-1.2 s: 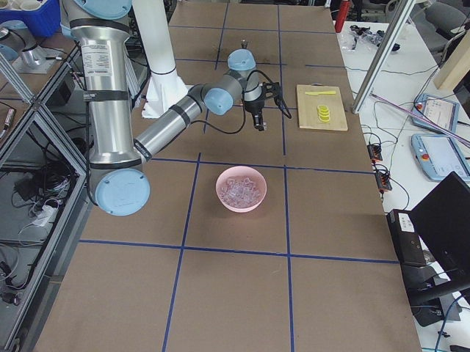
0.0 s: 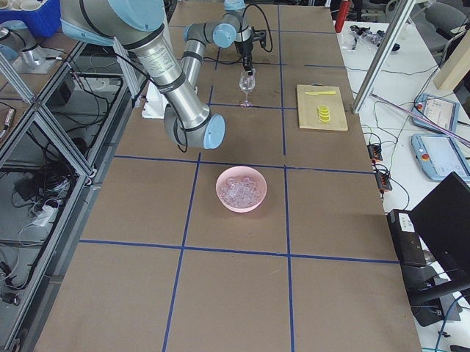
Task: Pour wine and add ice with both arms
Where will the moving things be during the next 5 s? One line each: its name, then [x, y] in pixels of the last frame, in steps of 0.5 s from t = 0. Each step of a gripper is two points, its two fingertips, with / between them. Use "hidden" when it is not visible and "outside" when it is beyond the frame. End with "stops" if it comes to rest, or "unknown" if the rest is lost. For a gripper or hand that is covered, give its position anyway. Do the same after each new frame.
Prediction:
clear ice cube: [250, 73] [247, 72] [246, 74] [247, 81] [248, 87] hidden hidden hidden [248, 87] stops
robot's right gripper: [251, 72]/[251, 76] [249, 70]/[249, 73] [244, 72]/[243, 75] [242, 72]/[241, 76] [242, 65]/[240, 75] [252, 77]/[253, 88] [263, 107]/[268, 119] [262, 155]/[268, 170] [257, 199]/[260, 220] [242, 225]/[244, 250] [244, 234]/[246, 259]

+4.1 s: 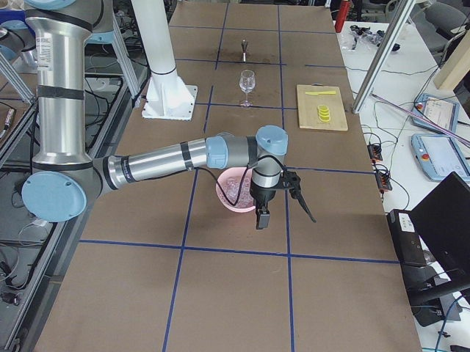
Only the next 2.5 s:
robot's right gripper: [255, 206]/[258, 228] [241, 227]/[242, 252] [244, 235]/[246, 260] [245, 235]/[247, 260] [241, 229]/[242, 255] [233, 234]/[234, 259]

